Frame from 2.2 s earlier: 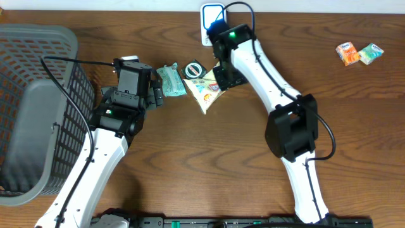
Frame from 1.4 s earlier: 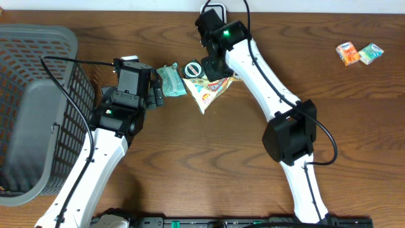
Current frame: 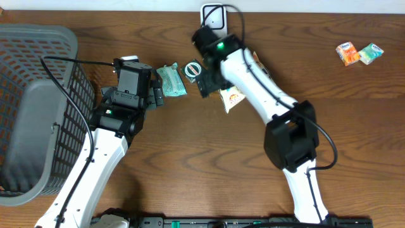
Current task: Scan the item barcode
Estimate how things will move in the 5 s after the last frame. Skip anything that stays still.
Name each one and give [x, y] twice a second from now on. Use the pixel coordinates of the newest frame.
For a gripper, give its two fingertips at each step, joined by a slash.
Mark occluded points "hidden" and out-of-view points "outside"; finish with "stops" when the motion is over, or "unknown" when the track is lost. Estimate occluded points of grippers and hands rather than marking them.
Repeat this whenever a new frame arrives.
yellow and white snack bag: [244, 82] [247, 84] [233, 71] [238, 75] [254, 88] [262, 96] [263, 99] [263, 104] [260, 108] [258, 113] [262, 114]
right gripper: [206, 94]/[227, 86] [220, 108]/[230, 100] [220, 82]/[227, 79] [240, 77]/[244, 75] [272, 84]/[274, 81] [277, 89]/[283, 86] [264, 93]/[277, 92] [255, 98]/[270, 97] [247, 102]/[260, 100] [239, 106]/[249, 104] [256, 102]/[265, 100]

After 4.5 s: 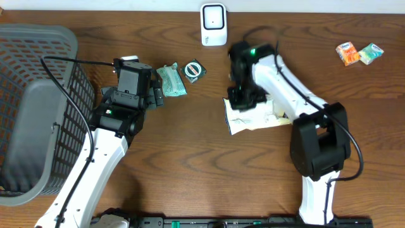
yellow and white snack bag: [258, 113] [262, 114] [267, 116] [271, 118] [266, 114] [264, 111] [263, 117] [267, 118] [265, 118] [262, 117] [242, 97]
right gripper: [239, 106]/[249, 104] [256, 102]/[265, 100] [274, 98]/[281, 97] [291, 94]/[297, 94] [263, 77]/[267, 75] [245, 74]/[251, 71] [251, 112]/[265, 108] [275, 106]/[285, 105] [274, 110]/[279, 109] [265, 118]/[268, 116] [249, 93]/[251, 91]

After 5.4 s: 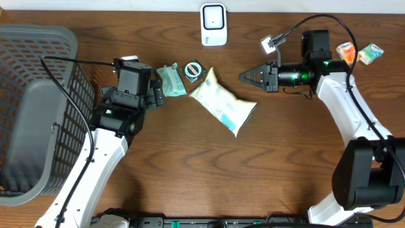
yellow and white snack bag: [223, 102] [225, 99] [225, 99] [221, 96] [223, 90] [248, 120] [248, 120] [248, 120] [246, 120] [238, 119] [234, 119]
right gripper: [239, 78]/[240, 76] [240, 95]/[246, 92] [236, 105]/[246, 106] [236, 105]/[239, 103] [240, 87]/[241, 85] [271, 78]/[272, 76] [269, 86]/[272, 86] [271, 107]/[276, 109] [260, 128]/[266, 122] [248, 107]/[254, 107] [236, 101]/[246, 104]

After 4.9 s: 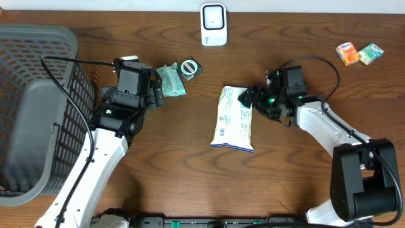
yellow and white snack bag: [234, 119] [234, 119] [216, 122] [238, 82] [245, 55] [235, 54] [232, 58] [259, 79] [277, 103] [257, 108] [257, 108]
right gripper: [239, 98]/[247, 103] [227, 111]/[240, 110] [220, 117]/[223, 117] [243, 79]/[245, 78] [252, 54]/[254, 52] [243, 54]/[245, 53] [239, 58]/[241, 56] [258, 90]/[261, 87] [270, 109]/[273, 105] [237, 118]/[253, 108] [238, 120]/[251, 111]

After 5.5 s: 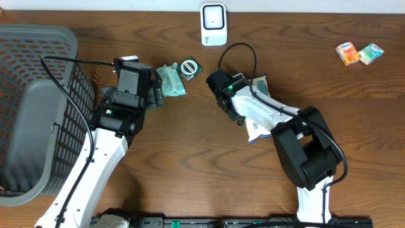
yellow and white snack bag: [258, 108] [243, 111] [228, 114] [235, 120] [242, 121] [240, 114] [231, 63] [219, 20] [215, 13] [261, 15] [326, 34]
right gripper: [239, 122]/[248, 113] [231, 117]/[237, 111] [223, 112]/[226, 109] [236, 103]/[240, 100] [244, 101]/[249, 97] [236, 108]/[243, 106] [228, 70]/[233, 66] [216, 29]/[219, 26] [211, 20]/[214, 18] [254, 19]/[258, 17] [313, 34]/[321, 33]

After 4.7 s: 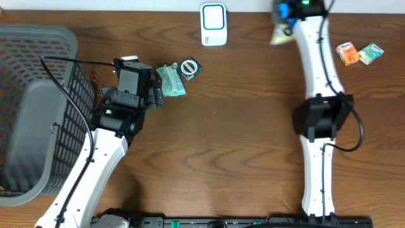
yellow and white snack bag: [288, 16] [333, 43] [342, 51] stops
teal wipes packet: [171, 80] [171, 80] [171, 80] [171, 80] [171, 80] [173, 81] [194, 92] [207, 97] stops
right gripper: [280, 19]/[285, 18] [317, 40]/[330, 40] [275, 33]/[285, 30] [221, 40]/[227, 37] [179, 67]/[190, 68] [171, 83]/[178, 82] [197, 93]/[203, 91] [214, 84]/[221, 82] [215, 75]/[223, 74] [214, 77]/[222, 76] [213, 73]/[221, 74]

